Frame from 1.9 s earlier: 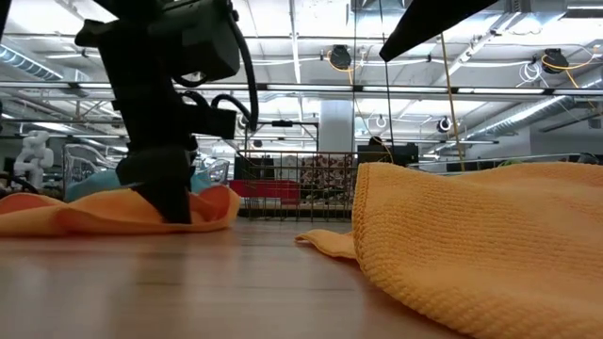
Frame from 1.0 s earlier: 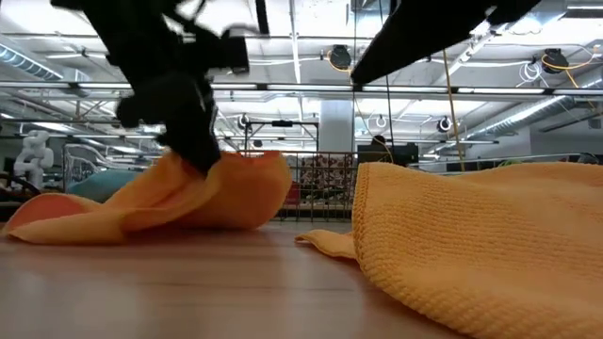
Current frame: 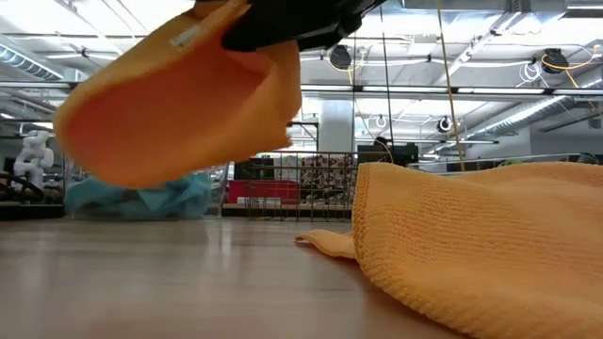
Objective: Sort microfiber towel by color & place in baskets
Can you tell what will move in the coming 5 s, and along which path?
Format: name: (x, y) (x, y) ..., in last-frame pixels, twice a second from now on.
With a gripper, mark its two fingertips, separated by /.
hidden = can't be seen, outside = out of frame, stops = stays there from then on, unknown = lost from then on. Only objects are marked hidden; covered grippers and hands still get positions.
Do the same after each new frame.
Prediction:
orange microfiber towel: (184, 99) (214, 96) (256, 83) (254, 40) (290, 40) (293, 38) (301, 49) (313, 68) (316, 83) (319, 97) (321, 97)
robot's left gripper: (275, 5)/(275, 6) outside (213, 19)/(200, 18) outside (276, 18)/(287, 9) (288, 4)/(293, 2) (298, 24)/(300, 24) (305, 69)/(307, 70) (309, 100)/(311, 100) (314, 97)/(315, 97) (314, 94)/(315, 95)
robot's right gripper: (233, 41)/(244, 51) (242, 48)/(242, 48) (284, 37)/(284, 37) outside outside outside (298, 6)/(303, 13) (384, 24)/(384, 29) (327, 12)/(337, 1) (311, 67)/(319, 61) (318, 76)/(320, 75)

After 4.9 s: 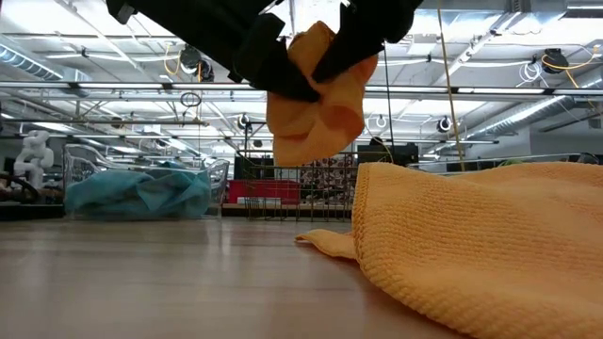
orange microfiber towel: (320, 97) (326, 98) (339, 106) (344, 121) (343, 152) (344, 181) (341, 188) (338, 194) stops
robot's left gripper: (314, 94)/(316, 95) (305, 85)/(314, 89) (278, 51)/(293, 60) (279, 52)/(294, 60) (279, 52)/(294, 60) (282, 52)/(296, 58) (282, 52)/(297, 58) (284, 53)/(298, 57) (297, 53)/(304, 49) (312, 56)/(319, 46) (320, 84)/(333, 75)
robot's right gripper: (317, 76)/(320, 73) (328, 73)/(328, 72) (344, 76)/(344, 75) (343, 94)/(344, 93) (343, 137)/(343, 136) (344, 168)/(345, 166) (347, 159)/(352, 148) (350, 155)/(355, 143) (365, 77)/(373, 77) (466, 16)/(439, 53) (562, 129)/(506, 169)

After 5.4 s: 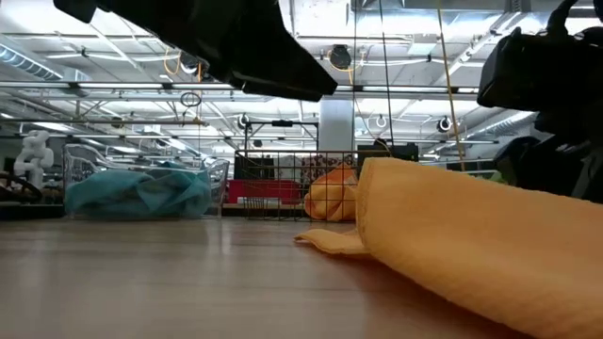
orange microfiber towel: (495, 247) (493, 249) (467, 216) (427, 155) (417, 126) (431, 114) (448, 94) (439, 79) (432, 72) (417, 80) (417, 75)
robot's left gripper: (322, 94)/(335, 87) (323, 97)/(337, 92) (333, 83)/(351, 71) (354, 49)/(371, 17) (367, 25)/outside (382, 86)/(392, 78) (402, 9)/(402, 7) outside (381, 8)/(381, 6) stops
robot's right gripper: (561, 245)/(503, 247) (520, 259)/(500, 255) (453, 167)/(450, 167) (406, 69)/(405, 70) (395, 22)/(394, 22) (396, 23)/(395, 23) (421, 21)/(408, 34) (493, 36)/(463, 57) outside outside/(489, 4) outside/(482, 30)

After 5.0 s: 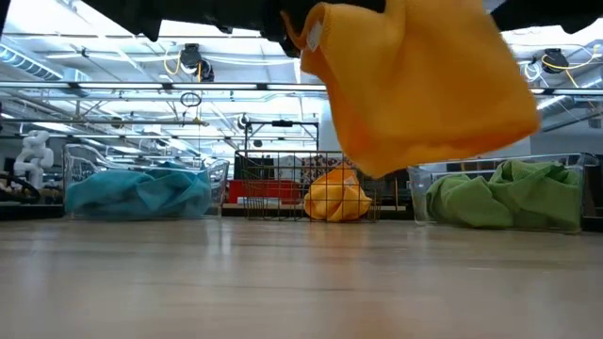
orange microfiber towel: (417, 75) (417, 80) (396, 71) (375, 61) (354, 52) (355, 44) (352, 40) (328, 61) (293, 134) (295, 171) (281, 194)
robot's left gripper: (380, 11)/(380, 10) (376, 26)/(376, 25) (369, 44)/(369, 44) (379, 12)/(380, 10) outside (357, 13)/(359, 8) (283, 41)/(292, 31) (278, 71)/(289, 64) (290, 50)/(299, 39) (292, 43)/(301, 31) (294, 39)/(301, 25)
robot's right gripper: outside/(482, 30) outside outside/(493, 9) (428, 44)/(439, 66) (364, 32)/(374, 55) (366, 40)/(366, 42) (363, 39)/(364, 40) (334, 66)/(334, 67) (299, 134)/(299, 135) (302, 164)/(307, 167) (310, 155)/(321, 165)

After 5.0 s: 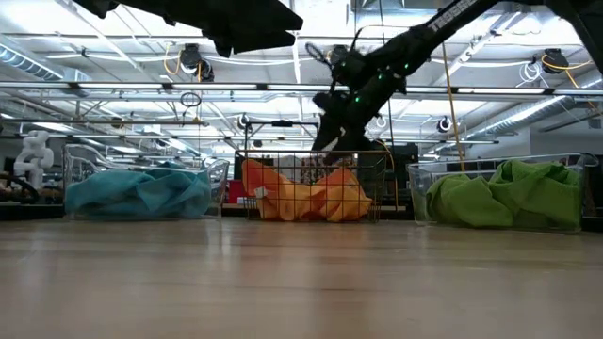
robot's left gripper: (294, 39)/(301, 25) (292, 43)/(300, 30) (295, 27)/(295, 26) (270, 53)/(270, 53) (228, 61)/(228, 61) (196, 67)/(196, 67) (180, 70)/(180, 70) (180, 70)/(180, 70) (179, 71)/(179, 71) (175, 68)/(175, 68) (153, 42)/(153, 42)
robot's right gripper: (310, 155)/(321, 165) (346, 80)/(350, 89) (428, 80)/(427, 83) (495, 81)/(495, 81) (540, 91)/(540, 91) (569, 80)/(569, 80) (587, 44)/(587, 44) (599, 38)/(599, 38) (580, 38)/(580, 38) (547, 51)/(547, 51) (550, 50)/(550, 50)

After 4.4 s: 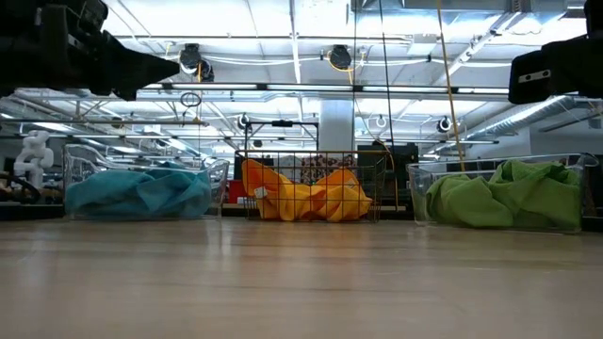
robot's left gripper: (178, 67)/(178, 67) (159, 49)/(159, 49) (140, 49)/(140, 49) (133, 61)/(133, 61) (144, 71)/(144, 71) (144, 76)/(144, 76) (149, 79)/(149, 79) stops
robot's right gripper: (546, 51)/(546, 52) (550, 50)/(550, 50) (550, 50)/(550, 50) (513, 67)/(513, 67) (495, 77)/(495, 77) (495, 77)/(495, 77) (492, 79)/(492, 79) (484, 82)/(484, 82) stops

